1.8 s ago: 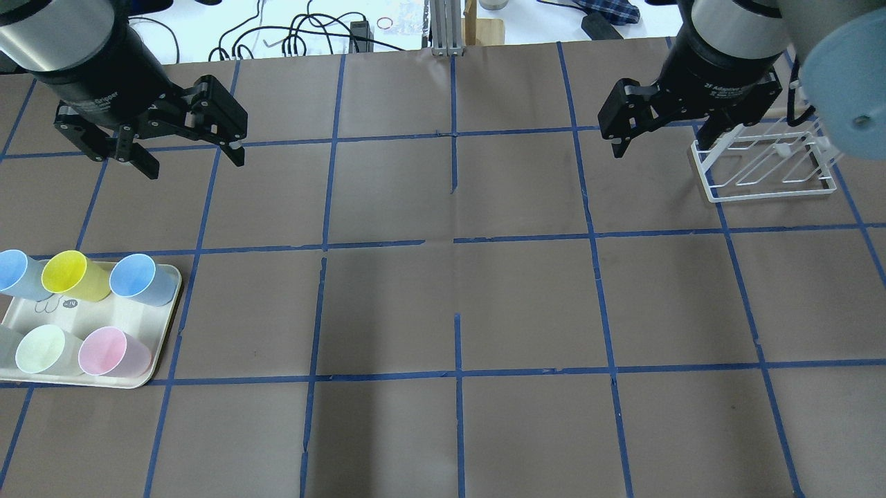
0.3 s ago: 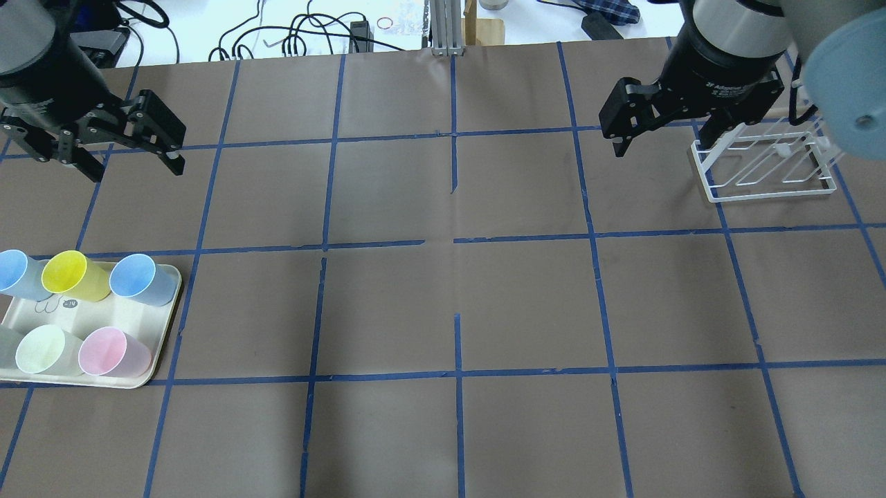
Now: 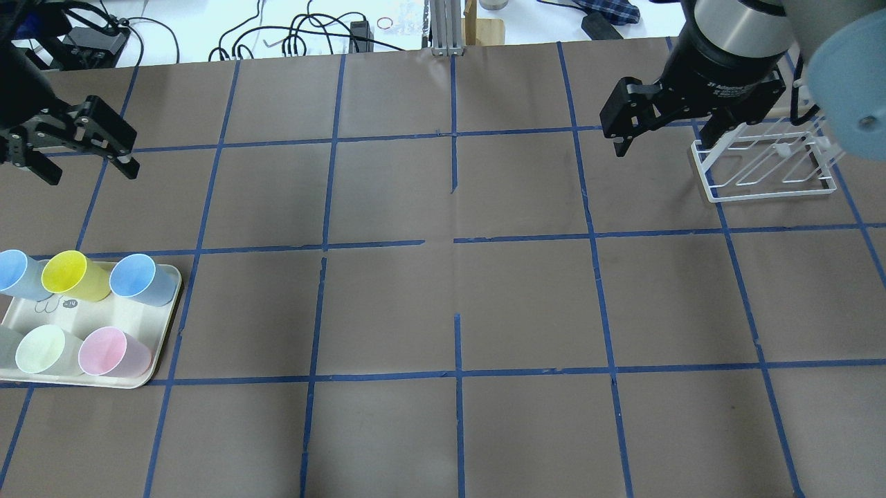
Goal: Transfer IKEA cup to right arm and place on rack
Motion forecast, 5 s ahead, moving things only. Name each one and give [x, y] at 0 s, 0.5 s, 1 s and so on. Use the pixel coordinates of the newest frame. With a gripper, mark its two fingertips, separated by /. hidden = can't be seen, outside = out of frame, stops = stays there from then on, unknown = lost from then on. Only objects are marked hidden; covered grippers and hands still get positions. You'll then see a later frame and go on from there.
light blue cup: [22, 275] [22, 275] [22, 275] [22, 275] [22, 275] [22, 275] [22, 275] [21, 278] [10, 272] [32, 238] [111, 183]
robot's left gripper: [60, 179]/[133, 173] outside/[31, 209] outside outside outside outside outside outside outside outside [84, 186]/[85, 186]
robot's right gripper: [621, 150]/[700, 144] [622, 149]/[701, 143] [622, 150]/[701, 144] [622, 152]/[701, 145] [621, 153]/[700, 147] [621, 152]/[700, 145] [621, 151]/[700, 145] [623, 153]/[702, 147] [620, 147]/[699, 143] [666, 151]/[748, 156] [646, 175]/[717, 209]

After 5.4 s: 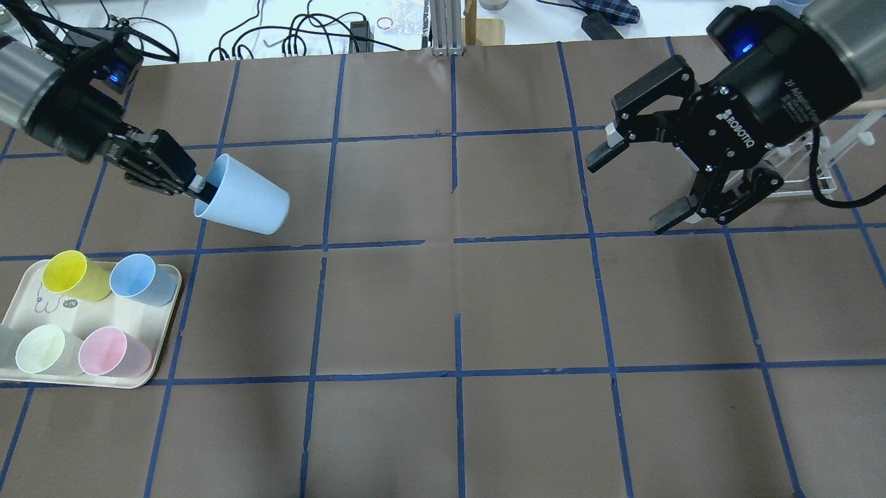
light blue cup: [242, 195] [355, 163] [416, 155] [470, 151] [476, 149] [479, 148] [479, 148] [483, 147] [495, 143] [507, 139] [589, 149]
robot's left gripper: [218, 202]/[219, 202] [333, 183]/[333, 182] [411, 183]/[410, 182] [462, 176]/[461, 174] [469, 175]/[469, 174] [470, 175]/[470, 174] [470, 174]/[470, 173] [470, 174]/[470, 173] [471, 175]/[470, 172] [465, 188]/[455, 147] [411, 217]/[405, 159]
robot's right gripper: [596, 172]/[657, 228] [548, 105]/[589, 188] [528, 67]/[556, 167] [523, 86]/[550, 178] [521, 90]/[547, 178] [507, 90]/[533, 178] [475, 92]/[503, 182] [472, 100]/[498, 178] [478, 110]/[500, 175] [503, 103]/[524, 166] [578, 100]/[606, 155]

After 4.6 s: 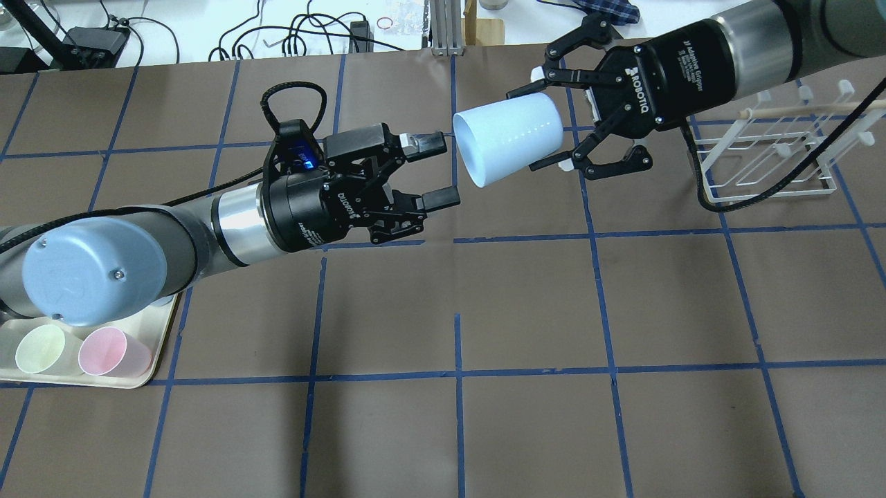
light blue cup: [508, 138] [600, 150] [692, 162] [750, 152] [810, 135] [818, 131] [806, 129] [791, 132] [776, 150] [768, 160] [766, 160]
robot's left gripper: [460, 189]/[449, 142] [403, 224]/[400, 167] [335, 259]/[364, 224] [235, 217]/[290, 209] [214, 178]/[281, 177] [189, 155]/[264, 154] [158, 129]/[236, 125] [157, 134]/[233, 126] [167, 139]/[242, 130] [179, 145]/[251, 136] [178, 132]/[248, 124]
robot's right gripper: [509, 101]/[530, 164] [587, 105]/[617, 157] [671, 143]/[716, 167] [746, 128]/[799, 135] [788, 120]/[840, 124] [794, 116]/[843, 118] [783, 113]/[830, 116] [767, 117]/[812, 120] [754, 117]/[804, 121] [760, 117]/[825, 123] [743, 124]/[817, 129]

